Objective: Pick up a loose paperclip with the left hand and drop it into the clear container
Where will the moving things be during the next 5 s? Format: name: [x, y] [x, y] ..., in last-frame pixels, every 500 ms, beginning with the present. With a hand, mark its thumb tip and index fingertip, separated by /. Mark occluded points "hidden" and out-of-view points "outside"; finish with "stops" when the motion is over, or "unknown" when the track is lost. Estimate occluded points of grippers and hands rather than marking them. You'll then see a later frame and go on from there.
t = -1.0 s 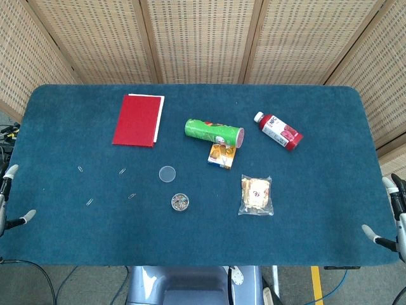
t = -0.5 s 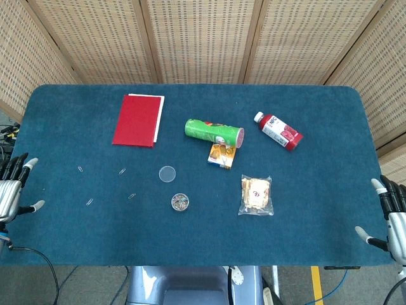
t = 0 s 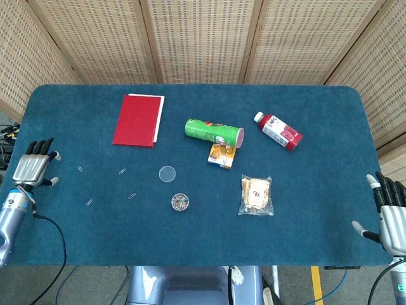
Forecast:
silver paperclip: [81, 169] [81, 169] [81, 169] [81, 169] [81, 169] [82, 168] [97, 164] [144, 179] [171, 195] [174, 201] [179, 202]
left hand: [57, 179]/[60, 158] [74, 172]/[75, 160] [77, 173]/[79, 163] [80, 172]/[81, 166] [81, 171]/[82, 167] [82, 170]/[82, 166] [97, 165]/[97, 162] [143, 181]/[144, 178] [170, 197]/[172, 194] [172, 202]/[173, 199] [163, 201]/[176, 177]

